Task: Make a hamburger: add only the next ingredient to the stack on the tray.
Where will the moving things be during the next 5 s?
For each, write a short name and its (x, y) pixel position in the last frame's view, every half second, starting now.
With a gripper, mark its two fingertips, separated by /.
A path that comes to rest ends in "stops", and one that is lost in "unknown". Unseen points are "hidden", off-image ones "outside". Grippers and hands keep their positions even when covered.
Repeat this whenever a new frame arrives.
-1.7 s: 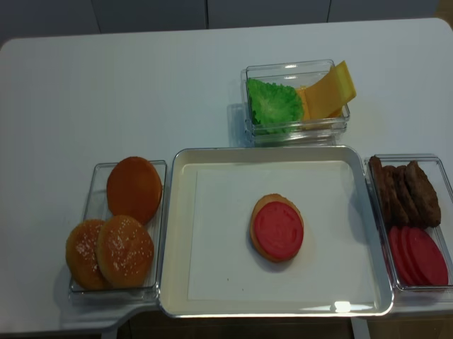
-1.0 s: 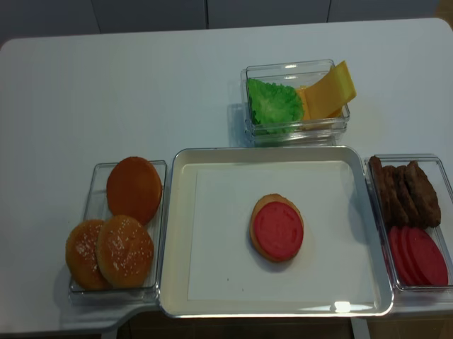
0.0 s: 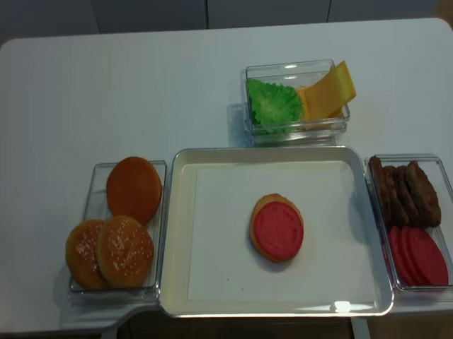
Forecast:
brown meat patty: (380, 189) (380, 189) (380, 189) (380, 189) (380, 189) (380, 189) (382, 188) (359, 184) (335, 181) (312, 178) (299, 204)
black robot gripper: outside outside outside (412, 155)/(446, 153) (376, 171)/(403, 166) (373, 181)/(391, 177) (378, 180)/(386, 178) (354, 177)/(363, 174) (331, 173)/(340, 171) (308, 171)/(318, 169) (293, 197)/(303, 194)

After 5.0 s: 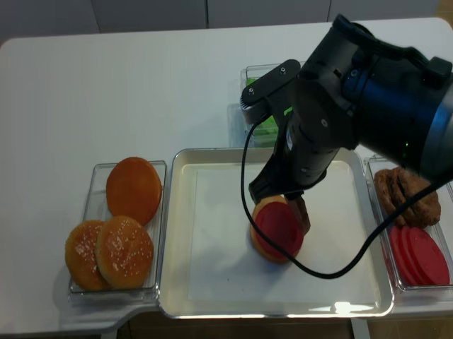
brown meat patty: (298, 206) (301, 207) (305, 209) (303, 211) (299, 214) (283, 227) (275, 234) stops
black robot gripper: (292, 199)/(302, 196) (295, 199)/(304, 196) (298, 201)/(308, 198) (296, 203)/(305, 200) (289, 208)/(313, 195) (282, 214)/(323, 187) (284, 212)/(334, 181) (357, 184)/(400, 168) (411, 163)/(447, 160) outside outside

